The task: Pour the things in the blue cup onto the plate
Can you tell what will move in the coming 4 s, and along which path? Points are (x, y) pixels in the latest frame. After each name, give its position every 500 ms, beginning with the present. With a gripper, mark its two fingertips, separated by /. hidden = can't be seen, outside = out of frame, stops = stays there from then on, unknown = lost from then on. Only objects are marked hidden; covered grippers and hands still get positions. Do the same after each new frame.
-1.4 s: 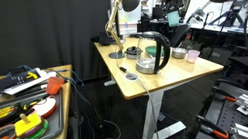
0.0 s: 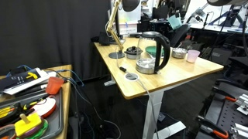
light blue plastic cup: (175, 22) (177, 21) (177, 21) (176, 21) (177, 23) (178, 26) (180, 30) (177, 31) (176, 31)
gripper: (177, 18)/(173, 23) (178, 17)/(176, 22) (177, 17)/(176, 23) (177, 17)/(176, 23) (175, 20)/(174, 25) (168, 27)/(170, 31) (173, 30)/(178, 32) stops

